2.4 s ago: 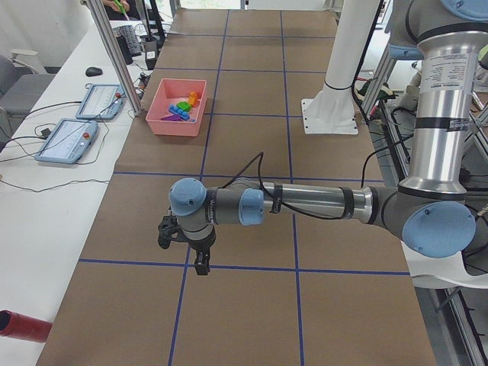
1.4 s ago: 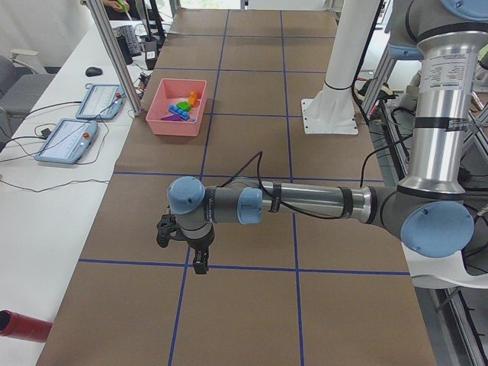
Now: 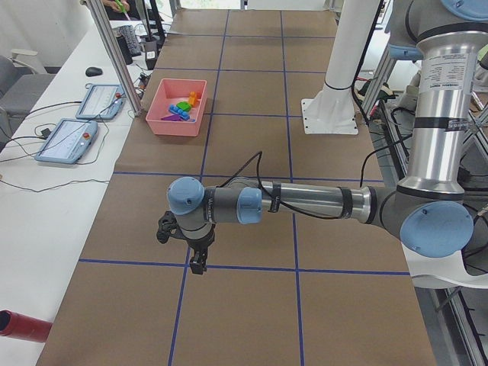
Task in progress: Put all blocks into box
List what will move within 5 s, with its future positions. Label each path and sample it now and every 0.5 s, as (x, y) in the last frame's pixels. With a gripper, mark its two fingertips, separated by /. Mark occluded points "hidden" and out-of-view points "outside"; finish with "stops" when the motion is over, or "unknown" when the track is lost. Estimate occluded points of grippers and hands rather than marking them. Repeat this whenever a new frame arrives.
robot's right gripper: (247, 7)/(248, 1) (247, 6)/(248, 0) (247, 6)/outside (244, 6)/outside (242, 7)/(242, 1) (238, 8)/(239, 1) (238, 8)/(238, 1) (240, 8)/(240, 2) (247, 8)/(247, 2) stops

